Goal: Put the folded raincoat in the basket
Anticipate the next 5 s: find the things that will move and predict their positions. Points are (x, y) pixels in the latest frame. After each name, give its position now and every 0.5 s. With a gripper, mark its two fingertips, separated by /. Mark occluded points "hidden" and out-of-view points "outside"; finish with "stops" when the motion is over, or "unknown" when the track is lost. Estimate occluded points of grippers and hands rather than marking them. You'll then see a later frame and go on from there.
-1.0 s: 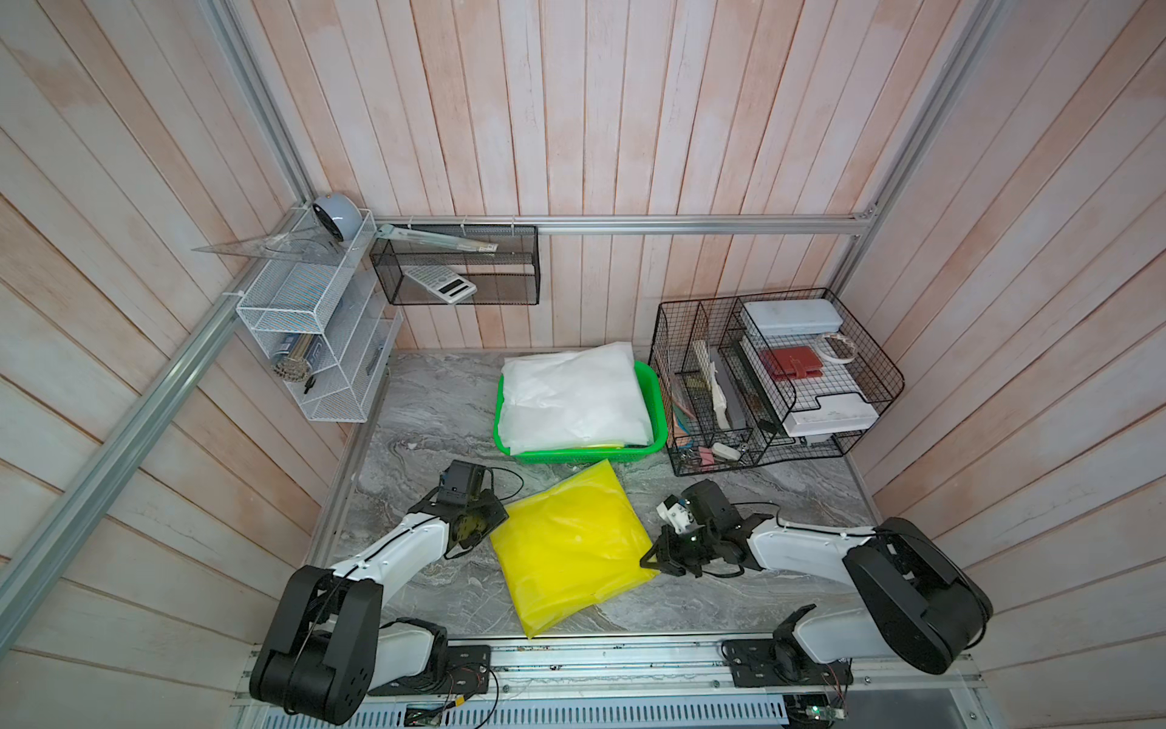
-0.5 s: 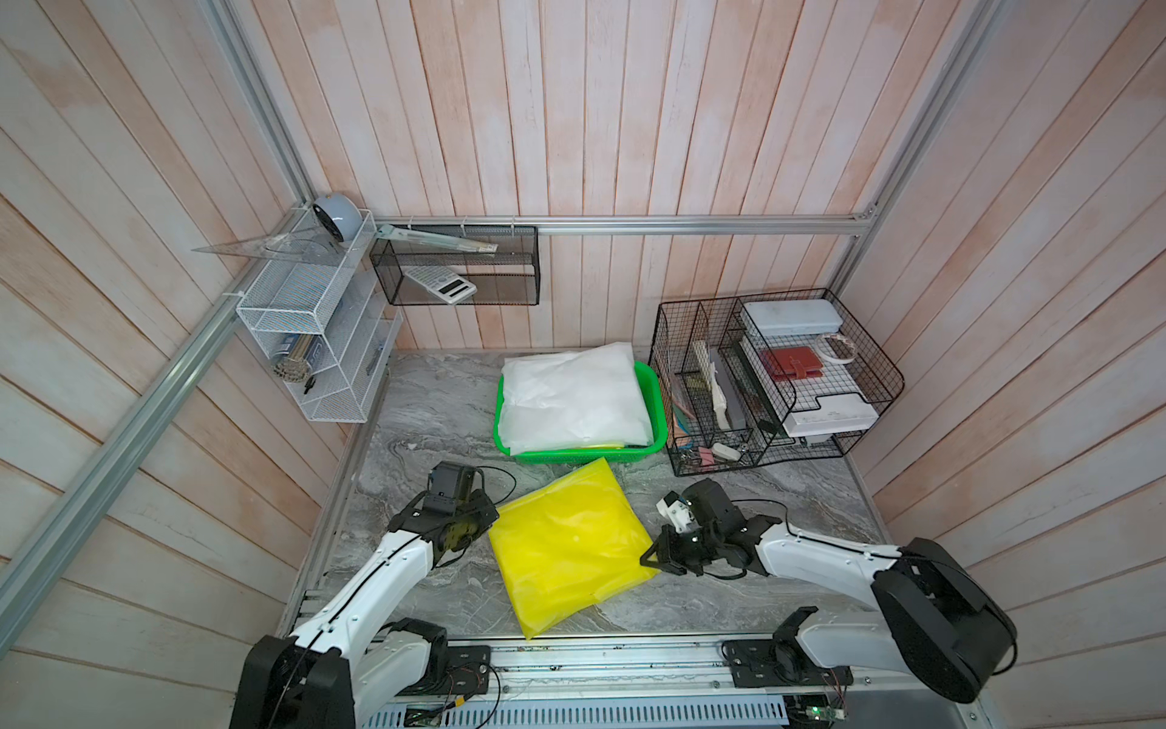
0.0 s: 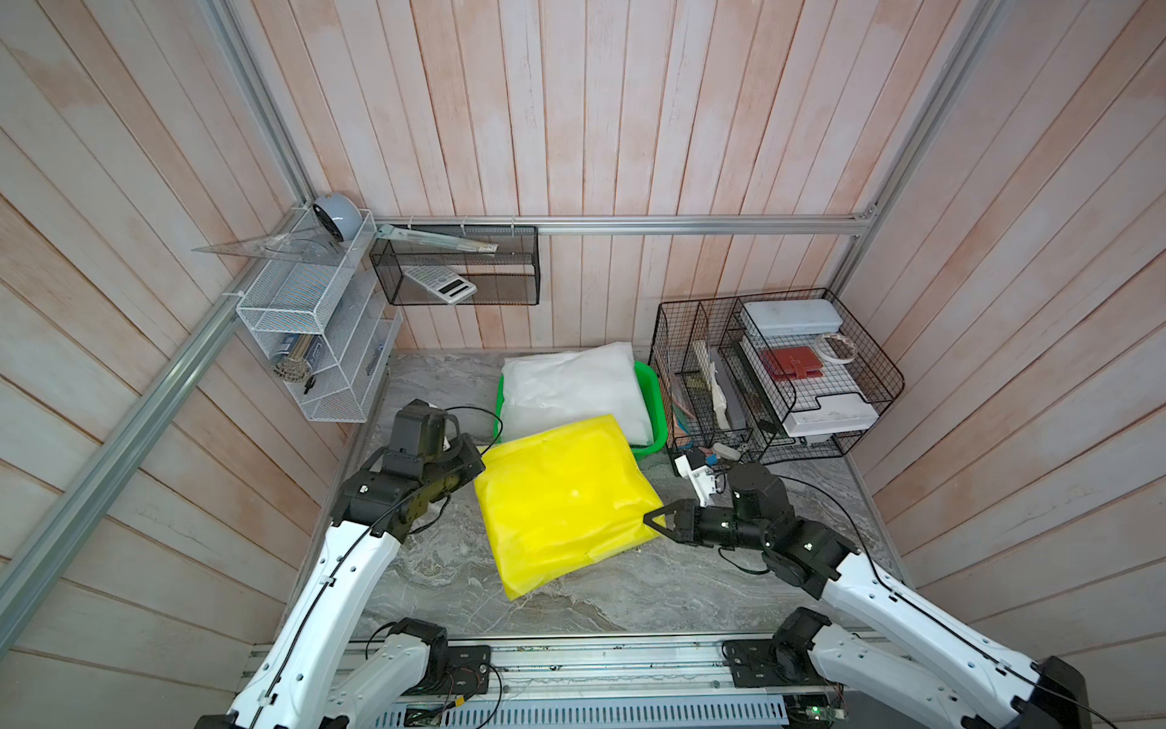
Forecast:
folded yellow raincoat: (565, 501) (572, 417) (576, 383) stops
robot's left gripper: (475, 457)/(475, 456) (488, 368)/(489, 368) (512, 336)/(512, 336) (510, 338)/(521, 330) (500, 356)/(518, 342) (491, 370)/(509, 355) (529, 392)/(543, 380) (525, 414)/(538, 402) (524, 414)/(537, 403) (521, 415)/(536, 403) (446, 421)/(479, 407)
robot's right gripper: (645, 518)/(646, 518) (645, 456)/(646, 457) (634, 422)/(636, 423) (627, 422)/(628, 423) (627, 422)/(629, 423) (629, 423)/(630, 425) (634, 422)/(649, 434) (636, 369)/(646, 374) (602, 377)/(609, 380) (608, 373)/(618, 376) (660, 398)/(696, 391)

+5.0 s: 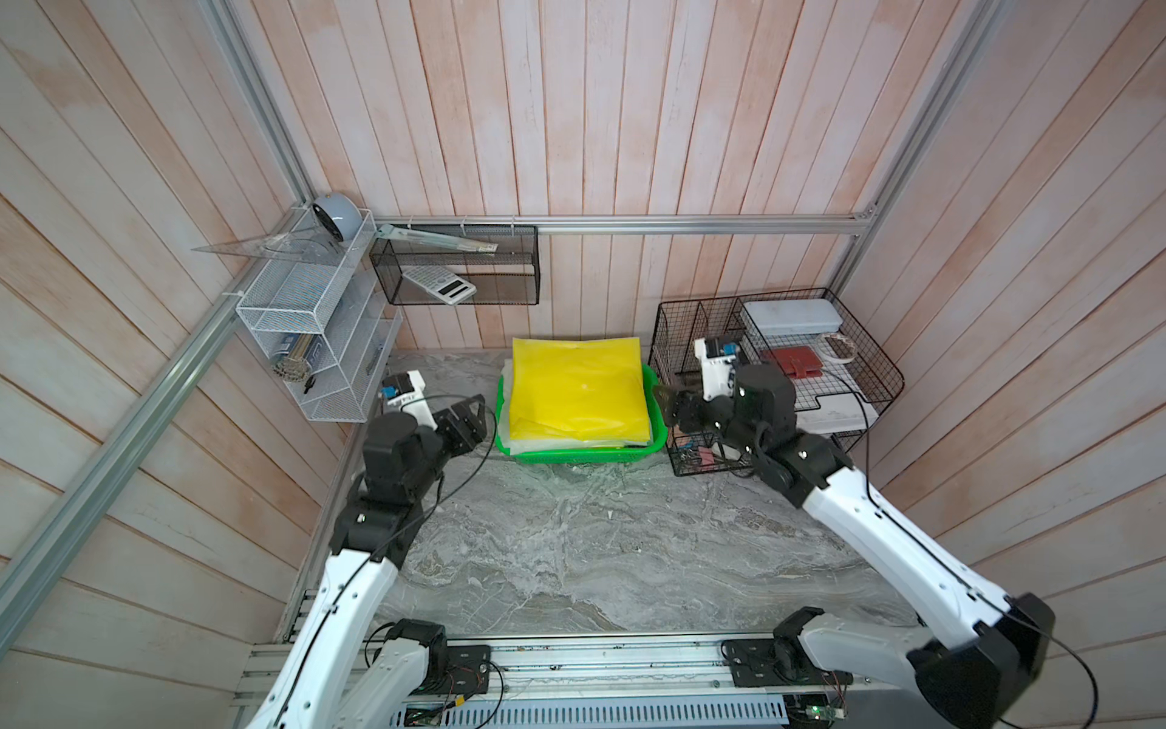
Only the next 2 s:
robot's left gripper: (451, 411)/(483, 398) (397, 485)/(443, 462) (401, 468)/(446, 451) (414, 441)/(458, 430) (414, 446)/(458, 434)
robot's right gripper: (652, 389)/(686, 382) (745, 460)/(789, 468) (755, 451)/(795, 461) (759, 432)/(796, 441) (749, 440)/(793, 450)

